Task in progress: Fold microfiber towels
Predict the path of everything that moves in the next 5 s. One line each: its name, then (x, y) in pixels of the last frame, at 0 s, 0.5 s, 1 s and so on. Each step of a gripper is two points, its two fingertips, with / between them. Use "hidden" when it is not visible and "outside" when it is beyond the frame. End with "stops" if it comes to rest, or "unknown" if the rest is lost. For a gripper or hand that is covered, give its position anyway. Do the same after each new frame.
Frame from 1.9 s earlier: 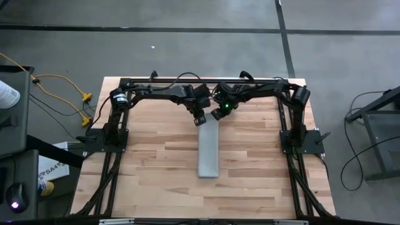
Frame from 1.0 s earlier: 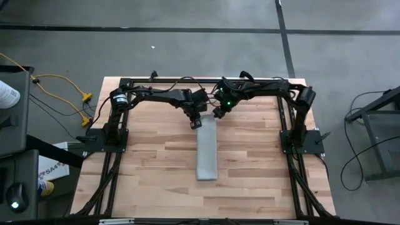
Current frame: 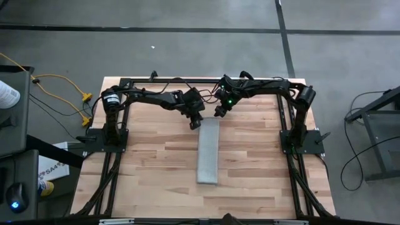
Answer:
robot's right gripper: (215, 115)/(217, 112) (216, 118)/(219, 116) (216, 118)/(219, 115) (215, 114)/(219, 109) (215, 118)/(219, 113) (215, 118)/(219, 113) (214, 121)/(218, 116) (215, 119)/(216, 119) (214, 115)/(214, 115) (214, 120)/(214, 119) (215, 128)/(215, 128)

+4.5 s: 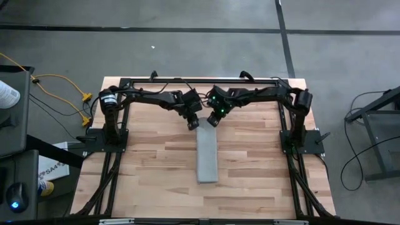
light blue microfiber towel: (207, 150) (207, 154) (206, 159) (206, 163) (207, 167) (207, 169) (207, 170) (207, 171) (207, 172) (206, 174) (206, 177)
robot's left gripper: (196, 119)/(196, 119) (195, 123)/(195, 123) (197, 130)/(197, 130) (195, 143)/(195, 143) (197, 157)/(197, 157) (195, 166)/(195, 166) (197, 173)/(197, 173) (198, 181)/(198, 181) (197, 184)/(197, 184) (196, 187)/(196, 187) (198, 192)/(198, 192)
robot's right gripper: (214, 120)/(214, 119) (215, 128)/(215, 128) (216, 133)/(216, 133) (214, 143)/(214, 143) (217, 156)/(217, 156) (216, 163)/(216, 163) (217, 171)/(217, 171) (217, 176)/(217, 176) (216, 180)/(216, 180) (216, 184)/(216, 183) (217, 187)/(217, 187)

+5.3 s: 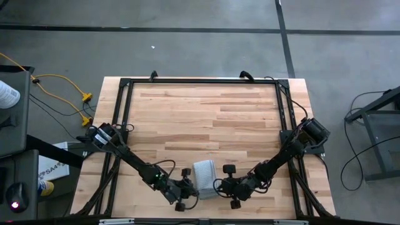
robot's left gripper: (197, 195)/(197, 195) (199, 195)/(199, 199) (202, 195)/(200, 205) (204, 192)/(202, 202) (197, 200)/(195, 210) (192, 200)/(191, 210) (192, 200)/(191, 210) (192, 201)/(191, 211) (192, 201)/(191, 211) (191, 201)/(190, 211) (190, 190)/(189, 200)
robot's right gripper: (218, 191)/(218, 190) (219, 195)/(218, 190) (220, 194)/(219, 188) (214, 189)/(213, 186) (207, 191)/(207, 191) (203, 194)/(203, 194) (203, 192)/(203, 192) (207, 196)/(207, 196) (206, 200)/(206, 200) (205, 195)/(205, 195) (208, 179)/(208, 179)

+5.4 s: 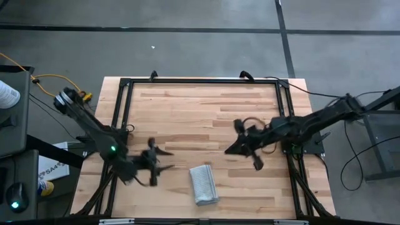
robot's left gripper: (176, 157)/(176, 167) (158, 138)/(158, 148) (150, 128)/(150, 137) (147, 126)/(148, 134) (148, 128)/(149, 136) (148, 128)/(149, 136) (148, 128)/(149, 136) (148, 137)/(147, 144) (150, 156)/(145, 164) (147, 163)/(141, 170) (145, 167)/(138, 174)
robot's right gripper: (226, 153)/(226, 153) (250, 128)/(250, 128) (267, 131)/(267, 131) (273, 135)/(273, 135) (265, 143)/(265, 143) (260, 151)/(260, 151) stops

